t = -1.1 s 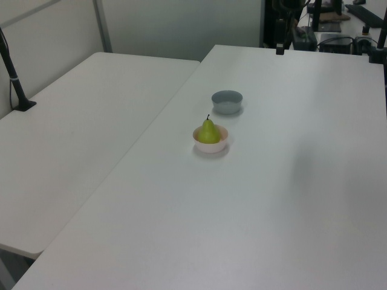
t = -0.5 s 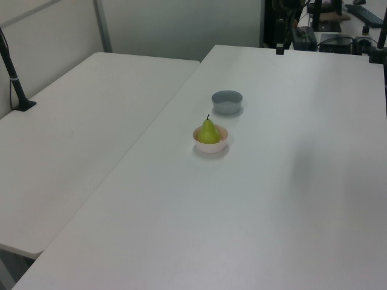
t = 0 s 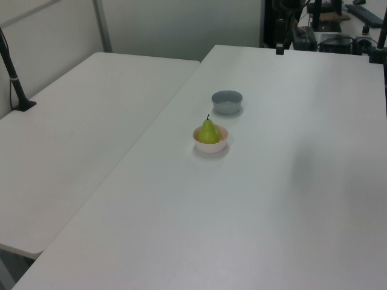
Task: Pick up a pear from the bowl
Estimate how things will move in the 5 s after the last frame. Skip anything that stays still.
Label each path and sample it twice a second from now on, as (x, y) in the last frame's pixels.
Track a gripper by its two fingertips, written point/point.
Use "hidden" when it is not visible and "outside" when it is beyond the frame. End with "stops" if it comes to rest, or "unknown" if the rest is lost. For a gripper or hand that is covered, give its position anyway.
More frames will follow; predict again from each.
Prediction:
green pear: (209, 132) (209, 132) (209, 132) (209, 132) (209, 132) (209, 132) (209, 132) (207, 133) (207, 133) (206, 127) (213, 115)
gripper: (287, 41)/(280, 54) (275, 45)/(268, 58) (260, 57)/(253, 70) (243, 75)/(237, 88) (221, 102)/(215, 117) (211, 116)/(206, 132) (210, 122)/(207, 134) (208, 124)/(206, 132) (208, 124)/(206, 132) (208, 117)/(205, 126) (214, 102)/(211, 110)

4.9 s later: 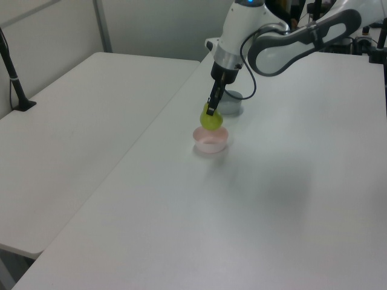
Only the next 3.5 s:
green pear: (211, 118) (218, 105) (238, 106) (258, 109) (261, 108) stops
gripper: (212, 106)/(210, 114) (220, 94)/(216, 102) (237, 95)/(235, 102) (258, 98)/(256, 105) (263, 94)/(261, 106) (265, 75)/(263, 89) (269, 62)/(263, 77) (277, 56)/(271, 70)

